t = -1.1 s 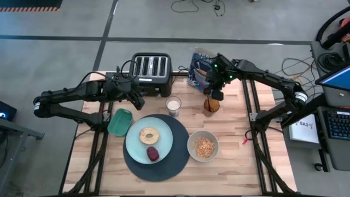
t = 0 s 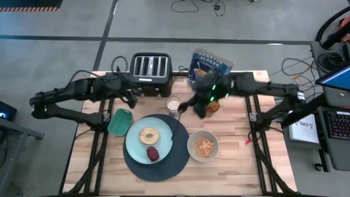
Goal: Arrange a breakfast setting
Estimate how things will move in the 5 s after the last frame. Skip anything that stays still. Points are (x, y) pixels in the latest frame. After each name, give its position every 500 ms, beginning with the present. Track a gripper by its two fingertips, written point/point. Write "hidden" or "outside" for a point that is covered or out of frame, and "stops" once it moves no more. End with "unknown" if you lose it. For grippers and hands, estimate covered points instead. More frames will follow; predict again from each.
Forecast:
dark metal spoon: (178, 122) (177, 134) (176, 147) (179, 140) stops
robot's left gripper: (139, 86)/(142, 90) (120, 77)/(123, 81) (119, 80)/(121, 83) (122, 82)/(124, 85) (124, 86)/(126, 91) (124, 106)/(124, 107) (120, 97)/(120, 98) (119, 96)/(119, 98) (131, 101)/(132, 103) (140, 110)/(141, 112) (142, 113)/(143, 114)
robot's right gripper: (187, 100)/(187, 100) (173, 131)/(173, 131) (174, 131)/(174, 131) (176, 125)/(176, 124) (172, 124)/(173, 121) (184, 90)/(185, 89) (199, 96)/(199, 93) (218, 102)/(218, 99) (231, 103)/(232, 100) (224, 113)/(224, 110) (222, 113)/(222, 111)

